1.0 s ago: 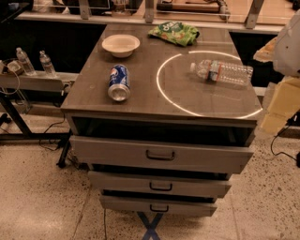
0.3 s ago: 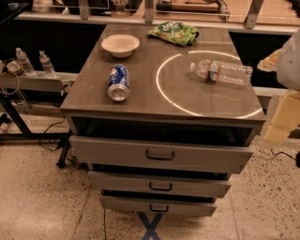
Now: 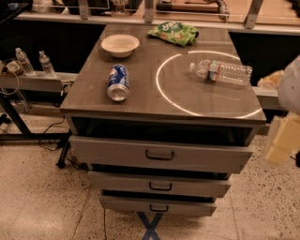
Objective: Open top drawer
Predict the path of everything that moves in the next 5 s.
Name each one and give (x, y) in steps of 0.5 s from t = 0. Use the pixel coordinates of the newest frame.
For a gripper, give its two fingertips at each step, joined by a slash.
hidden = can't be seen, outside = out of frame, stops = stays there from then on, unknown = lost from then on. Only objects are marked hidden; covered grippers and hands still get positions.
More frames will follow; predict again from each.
gray wooden drawer with black handle: (161, 146) (161, 146) (161, 146) (161, 146) (161, 146) (161, 146) (161, 146) (161, 147) (161, 147) (161, 154) (161, 163)
robot gripper with yellow fingers: (258, 84)/(268, 164) (244, 114)/(254, 194) (235, 131)/(247, 210) (223, 141)/(232, 216) (211, 145)/(217, 216) (202, 140)/(206, 207) (194, 138)/(196, 200) (191, 140)/(191, 190) (188, 142)/(187, 180) (189, 154)/(189, 177) (192, 172)/(192, 187)

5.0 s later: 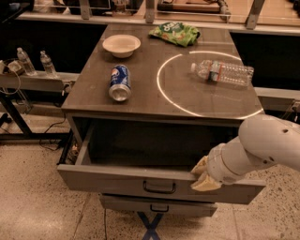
gray wooden drawer with black handle: (161, 163) (161, 163) (161, 163) (161, 162) (161, 162) (160, 167) (159, 175) (159, 182) stops
robot gripper with yellow fingers: (192, 172)/(192, 187) (191, 172)/(191, 187) (191, 172)/(191, 187) (195, 162)/(198, 201) (202, 157)/(211, 227) (213, 181)/(232, 238) (218, 195)/(239, 238) (231, 205)/(255, 238) (254, 194)/(277, 238) (274, 167)/(285, 238) outside

